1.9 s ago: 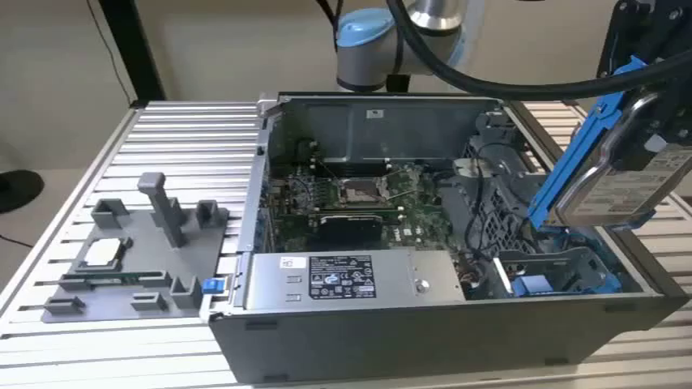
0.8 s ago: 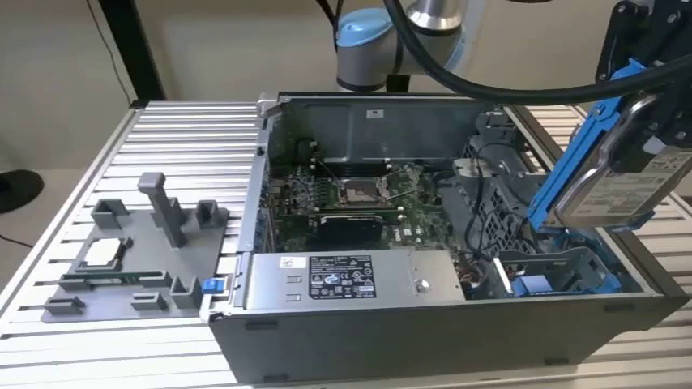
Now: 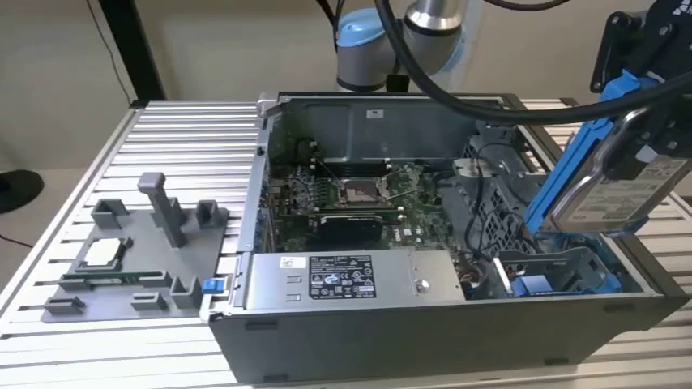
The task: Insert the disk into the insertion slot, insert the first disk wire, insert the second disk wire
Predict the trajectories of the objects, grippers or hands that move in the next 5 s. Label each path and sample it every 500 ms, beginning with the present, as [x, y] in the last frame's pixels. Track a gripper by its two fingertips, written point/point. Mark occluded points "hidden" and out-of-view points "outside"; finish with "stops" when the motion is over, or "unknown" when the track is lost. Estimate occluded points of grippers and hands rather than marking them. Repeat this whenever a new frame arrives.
hard disk in blue caddy: [625, 162] [622, 166] [620, 170] [618, 173] [616, 176] [614, 179] [612, 182] [609, 186] [607, 190] stops
gripper: [606, 165]/[606, 165] [603, 169]/[603, 169] [600, 172]/[600, 172] [597, 176]/[597, 176] [595, 179]/[595, 179] [594, 182]/[594, 182] [591, 185]/[591, 185] [587, 189]/[587, 189] [586, 194]/[586, 194] stops

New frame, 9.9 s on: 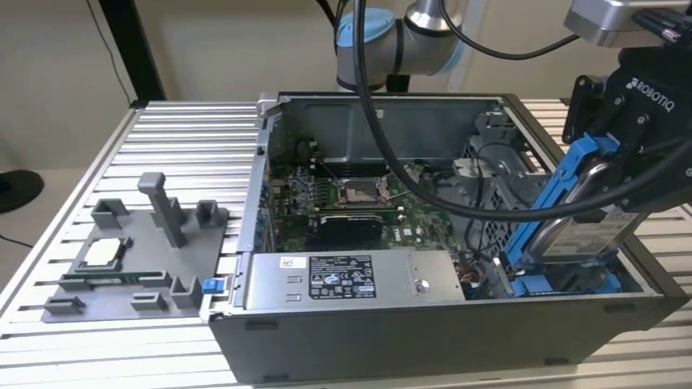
hard disk in blue caddy: [597, 203] [596, 205] [594, 207] [593, 210] [591, 213] [588, 215] [586, 219] [585, 221] [570, 240] [547, 271] [547, 271]
gripper: [576, 207]/[576, 207] [575, 209]/[575, 209] [574, 212]/[574, 212] [572, 215]/[572, 215] [569, 218]/[569, 218] [567, 221]/[567, 221] [563, 226]/[563, 226] [562, 228]/[562, 228] [549, 194]/[591, 252] [547, 189]/[596, 256] [547, 189]/[596, 256]

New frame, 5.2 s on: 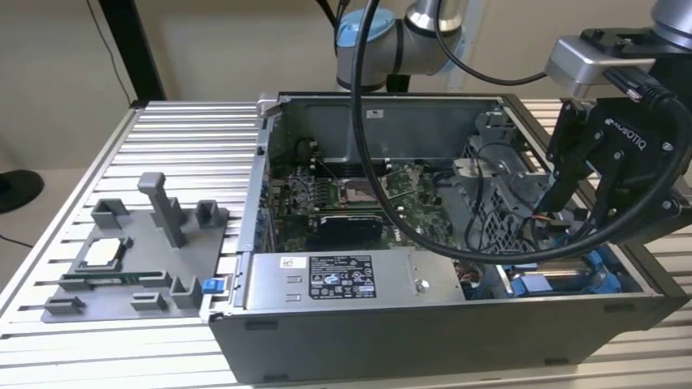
gripper: [547, 189]/[596, 256] [547, 189]/[596, 256] [549, 188]/[598, 255] [553, 186]/[602, 252] [554, 184]/[604, 249] [551, 179]/[599, 242] [547, 174]/[593, 234] [542, 167]/[586, 226] [538, 162]/[580, 218] [534, 157]/[574, 211] [536, 155]/[577, 208]

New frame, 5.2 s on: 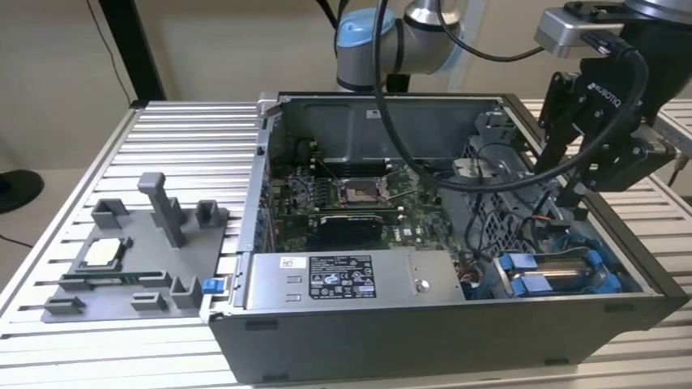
gripper: [539, 155]/[581, 209] [544, 161]/[587, 216] [548, 167]/[592, 223] [551, 170]/[596, 228] [551, 171]/[596, 228] [551, 171]/[596, 229] [549, 175]/[593, 233] [547, 181]/[590, 238] [547, 184]/[590, 242] [546, 187]/[588, 245] [544, 188]/[586, 247]

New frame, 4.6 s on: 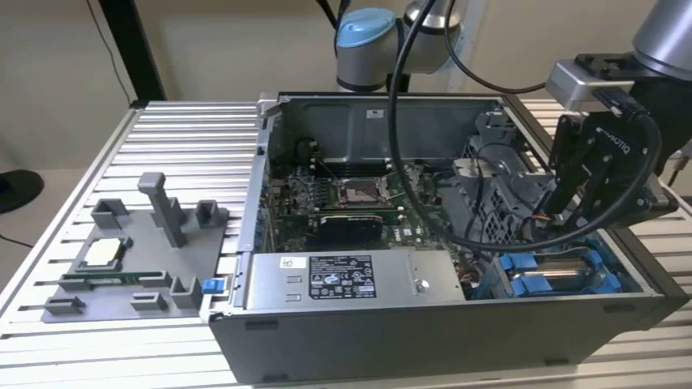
gripper: [545, 188]/[587, 246] [544, 189]/[586, 247] [543, 190]/[584, 248] [543, 189]/[583, 247] [555, 223]/[555, 223] [555, 223]/[555, 223] [555, 223]/[555, 223] [555, 223]/[555, 223] [555, 223]/[555, 223] [557, 226]/[557, 226] [562, 231]/[562, 231]

